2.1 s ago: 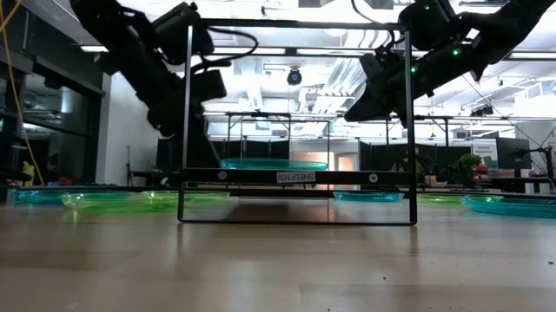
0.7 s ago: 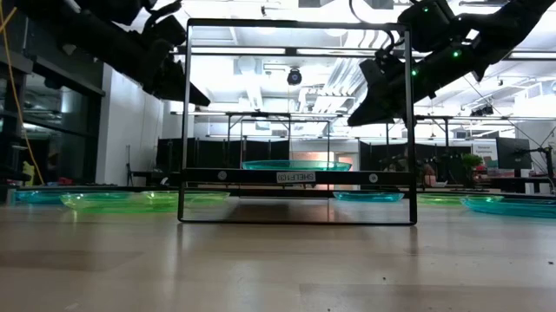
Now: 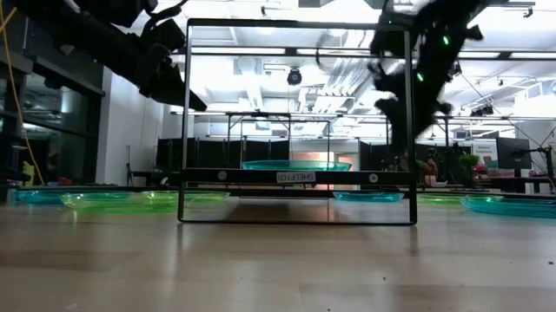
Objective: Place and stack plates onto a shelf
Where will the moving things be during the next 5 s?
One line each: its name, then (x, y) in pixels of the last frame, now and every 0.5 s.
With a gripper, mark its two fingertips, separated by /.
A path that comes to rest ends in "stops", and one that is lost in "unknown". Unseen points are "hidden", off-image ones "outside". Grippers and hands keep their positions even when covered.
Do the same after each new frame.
green plastic plate: (457, 199) (457, 199) (457, 199) (453, 196) (447, 190) (419, 172) (372, 148) (318, 141) (287, 156) (292, 162) (296, 166)
robot's right gripper: (393, 152)/(403, 150) (428, 198)/(442, 195) (431, 206)/(447, 204) (442, 204)/(443, 204) (425, 191)/(425, 191) (406, 157)/(406, 157) (354, 111)/(354, 111) (294, 119)/(294, 119) (271, 148)/(271, 148) (271, 153)/(272, 153) (277, 145)/(283, 140)

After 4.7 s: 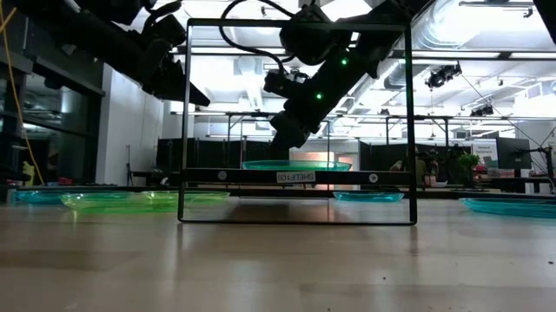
robot's left gripper: (208, 103)/(208, 103) (204, 109)/(204, 109) (205, 107)/(205, 107) (206, 107)/(206, 107) (175, 144)/(177, 145) (138, 166)/(146, 170) (129, 181)/(137, 187) (121, 188)/(131, 194) (125, 186)/(134, 192) (121, 194)/(130, 201) (126, 194)/(127, 195)
robot's right gripper: (272, 153)/(274, 151) (302, 146)/(308, 141) (332, 94)/(340, 99) (328, 69)/(336, 75) (329, 72)/(336, 78) (330, 75)/(338, 81) stops

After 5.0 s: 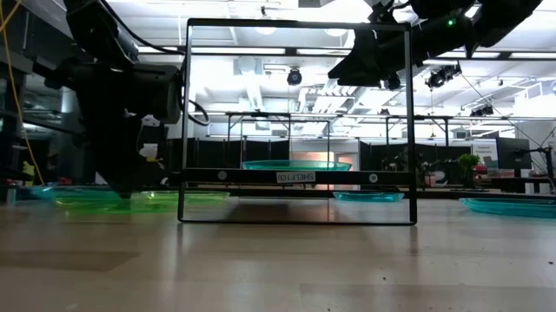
teal plastic plate: (83, 194) (100, 170) (162, 147) (236, 124) (280, 119) (283, 140) (293, 155) (299, 162) (302, 164) stops
robot's left gripper: (126, 194)/(127, 195) (132, 168)/(132, 168) (191, 111)/(191, 111) (259, 54)/(259, 54) (245, 106)/(245, 106) (243, 146)/(243, 146) (262, 150)/(260, 152) (274, 124)/(266, 138) (268, 119)/(258, 134) (232, 71)/(222, 69) (216, 60)/(211, 54)

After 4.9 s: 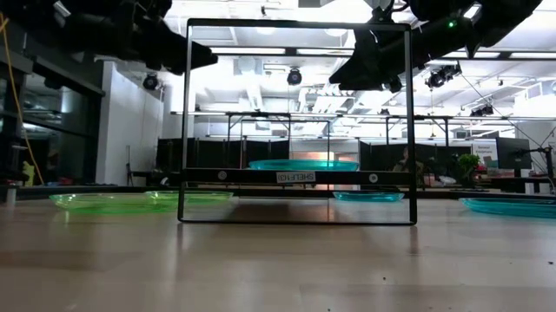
teal plastic plate: (368, 197) (368, 197) (368, 197) (368, 197) (368, 196) (372, 196) (393, 170) (382, 129) (345, 108) (330, 120) (315, 132)
robot's right gripper: (331, 81)/(339, 87) (364, 124)/(377, 127) (390, 171)/(405, 171) (396, 192)/(412, 192) (390, 200)/(405, 201) (402, 198)/(402, 198) (422, 151)/(422, 151) (408, 102)/(408, 102) (357, 87)/(357, 87) (321, 94)/(321, 94) (308, 112)/(308, 112)

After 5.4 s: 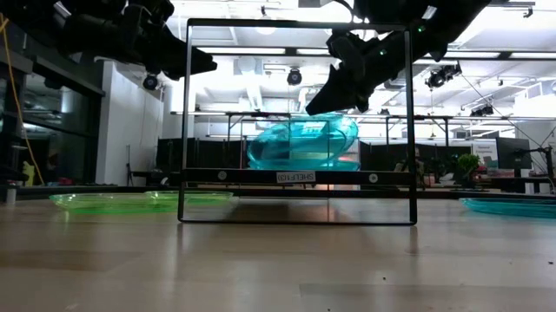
teal plastic plate: (302, 141) (303, 151) (304, 161) stops
green plastic plate: (189, 197) (189, 197) (189, 197) (189, 197) (189, 197) (190, 197) (190, 197) (189, 195) (190, 179) (206, 138) (247, 120)
robot's left gripper: (216, 67)/(212, 61) (216, 67)/(212, 61) (216, 68)/(212, 62) (211, 84)/(208, 78) (169, 157)/(179, 156) (165, 187)/(175, 186) (161, 196)/(172, 196) (166, 195)/(171, 196) (165, 163)/(165, 163) (183, 115)/(183, 115) (219, 111)/(219, 111)
robot's right gripper: (308, 112)/(309, 113) (312, 94)/(317, 103) (326, 86)/(331, 96) (343, 111)/(351, 114) (346, 114)/(355, 116) (346, 114)/(355, 116) (346, 114)/(355, 116) (346, 114)/(355, 116) (348, 116)/(356, 117) (346, 114)/(355, 116) (343, 110)/(352, 113)

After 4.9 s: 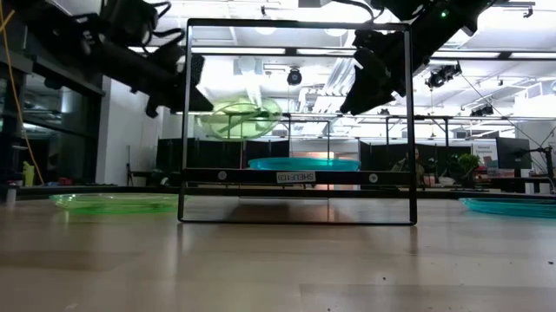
green plastic plate: (240, 118) (275, 131) (287, 139) (294, 148) (298, 157) (303, 161) stops
robot's left gripper: (212, 108)/(212, 108) (247, 123)/(247, 123) (264, 138)/(264, 138) (262, 139)/(264, 138) (252, 129)/(257, 128) (239, 80)/(242, 76) (208, 50)/(208, 45) (207, 53)/(208, 49) (207, 56)/(208, 52) (207, 57)/(208, 53) (207, 63)/(207, 59)
robot's right gripper: (343, 111)/(353, 114) (342, 109)/(351, 112) (341, 109)/(351, 112) (341, 109)/(351, 112) (341, 109)/(351, 112) (342, 109)/(352, 113) (341, 109)/(351, 112) (337, 102)/(348, 106) (382, 132)/(400, 133) (479, 191)/(503, 188) (512, 212)/(538, 210)

